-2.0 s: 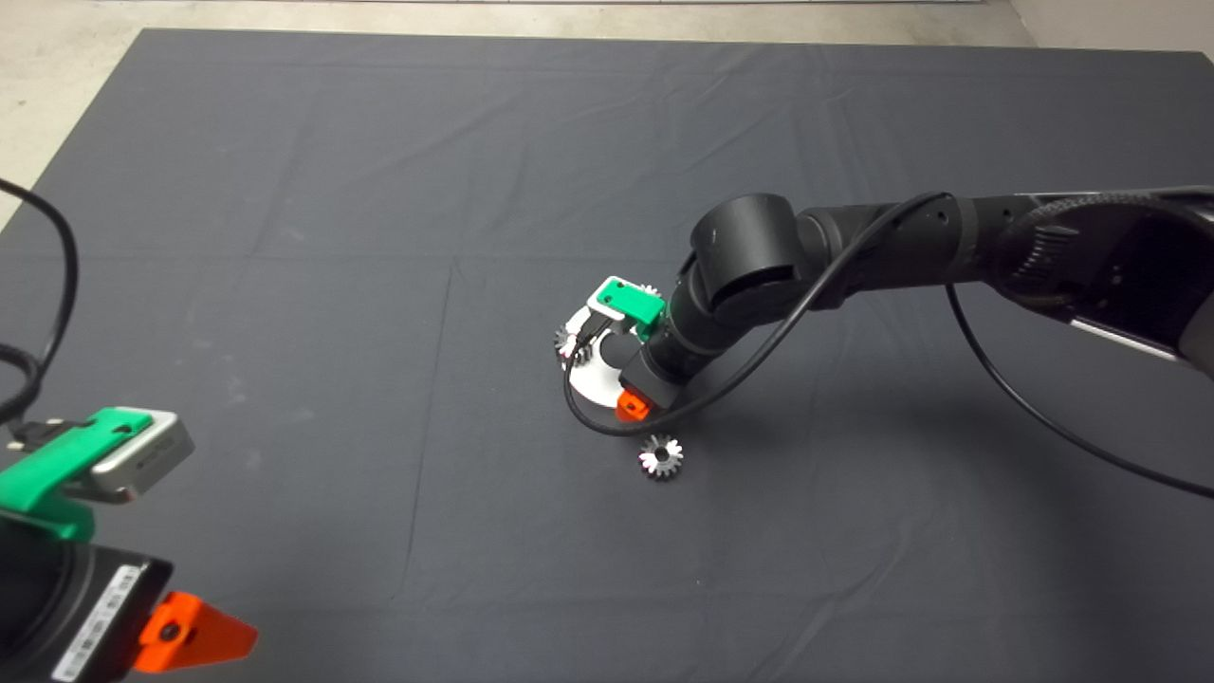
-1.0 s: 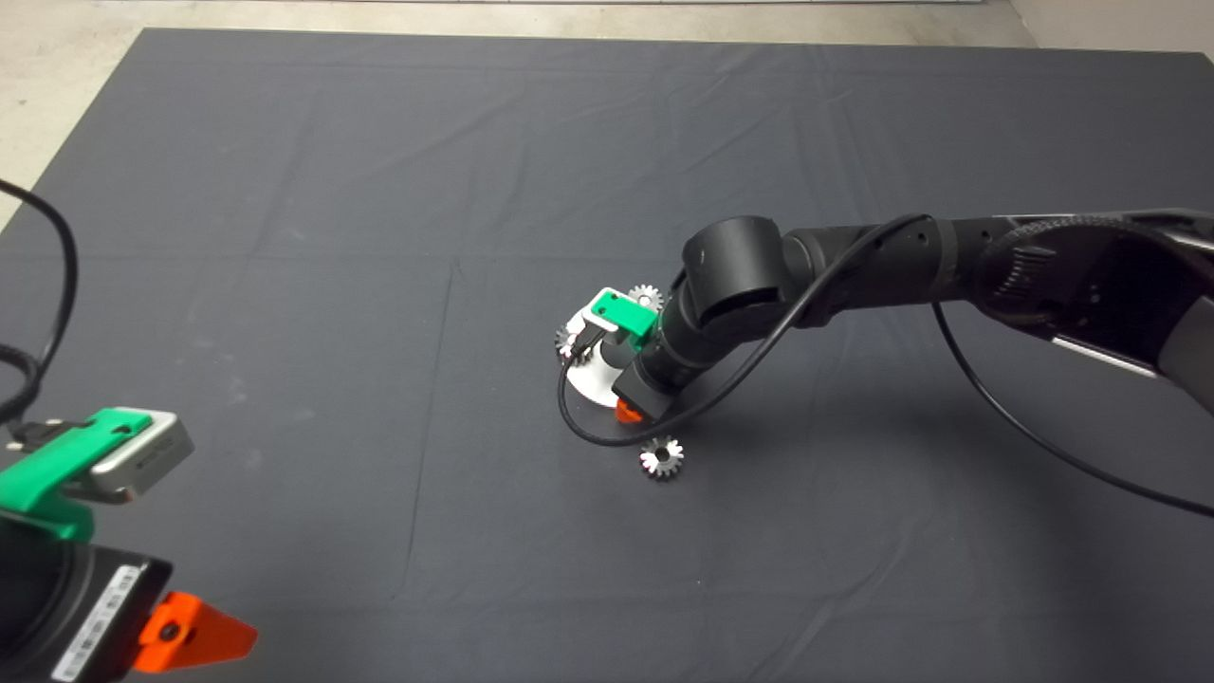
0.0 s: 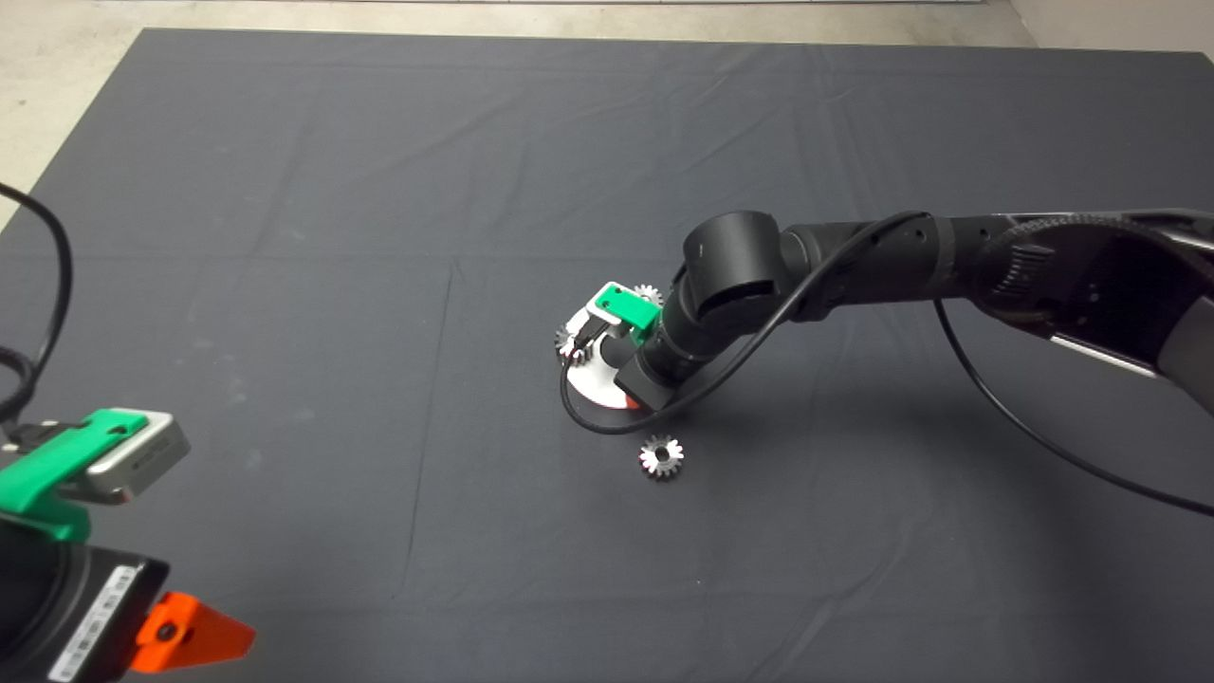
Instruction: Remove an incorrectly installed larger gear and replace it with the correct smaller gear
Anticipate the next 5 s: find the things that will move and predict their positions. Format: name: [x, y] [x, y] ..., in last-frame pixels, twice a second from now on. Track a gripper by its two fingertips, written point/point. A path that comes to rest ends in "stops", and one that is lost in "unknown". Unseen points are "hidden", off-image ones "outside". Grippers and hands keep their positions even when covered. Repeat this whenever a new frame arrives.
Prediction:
robot's right gripper: [633, 397]/[662, 364] [633, 395]/[659, 366] [633, 395]/[658, 367] [634, 395]/[658, 367] [637, 364]/[662, 335] [662, 346]/[687, 317] [750, 346]/[777, 320] [756, 381]/[783, 357] [759, 375]/[788, 352] [761, 351]/[799, 321] [746, 340]/[791, 293]

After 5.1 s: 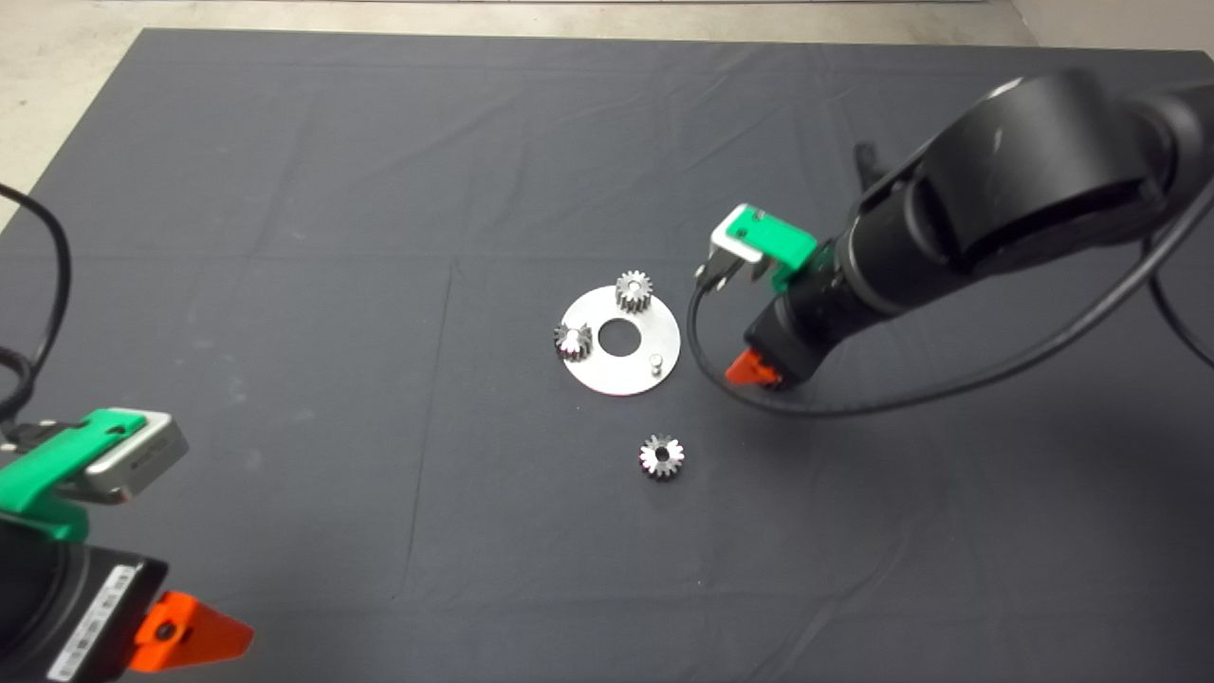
robot's right gripper: [738, 365]/[782, 315] [724, 427]/[765, 355] [691, 501]/[730, 406] [650, 502]/[695, 413] [638, 470]/[689, 396] [623, 480]/[676, 411] [618, 480]/[671, 412] [619, 481]/[671, 417] [623, 477]/[670, 420] [628, 477]/[668, 428] [640, 473]/[675, 431]

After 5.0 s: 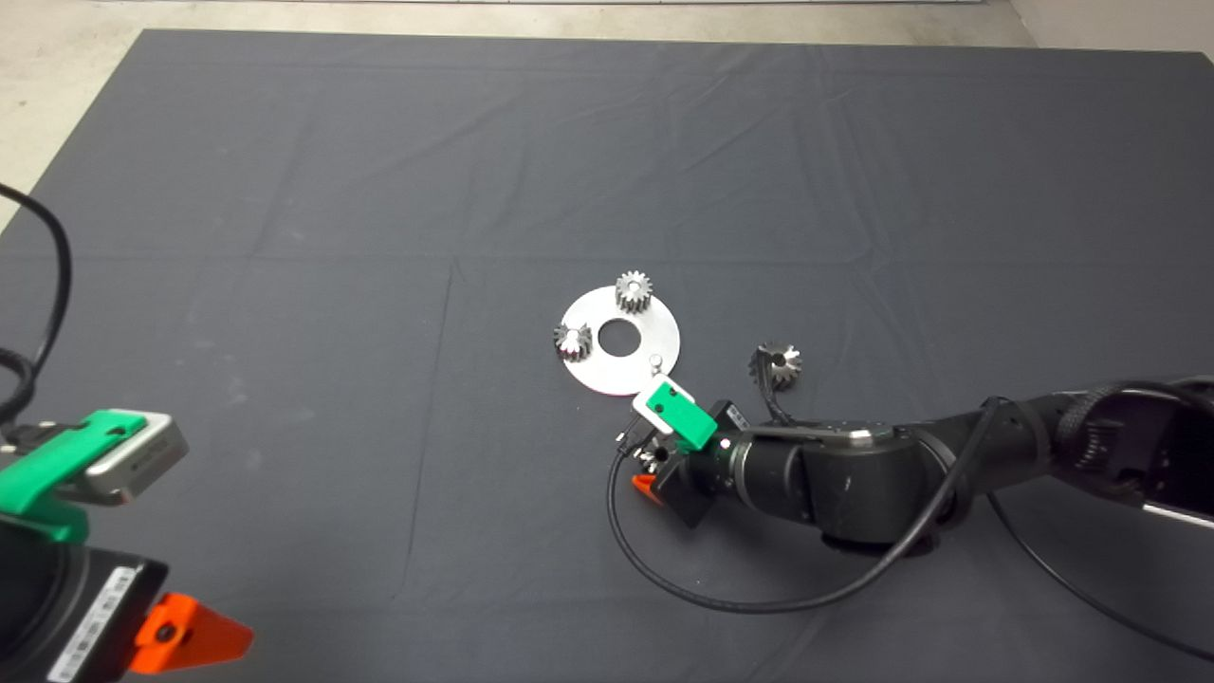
small metal gear: [660, 457] [660, 457] [658, 453] [661, 448] [669, 417] [681, 378] [682, 362] [670, 363] [670, 358] [663, 354] [659, 353]
robot's right gripper: [640, 473]/[675, 431] [645, 466]/[674, 431] [646, 463]/[671, 434] [648, 461]/[670, 435] [654, 461]/[675, 433] [685, 387]/[707, 359] [677, 378]/[699, 352] [660, 383]/[682, 358] [655, 374]/[679, 352] [651, 372]/[676, 351] [647, 368]/[672, 348]

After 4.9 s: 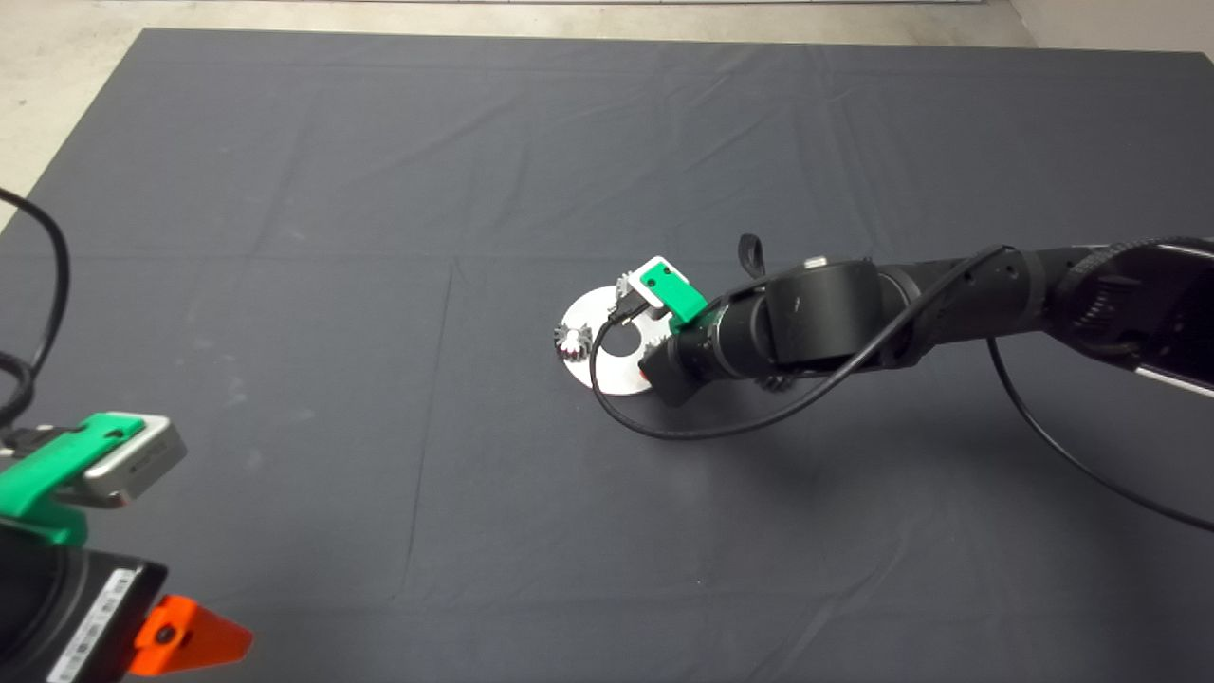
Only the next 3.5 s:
robot's right gripper: [648, 368]/[673, 348] [643, 368]/[667, 349] [640, 361]/[665, 343] [639, 362]/[664, 343] [639, 362]/[664, 343] [639, 363]/[664, 344] [636, 381]/[660, 362] [633, 391]/[657, 371]

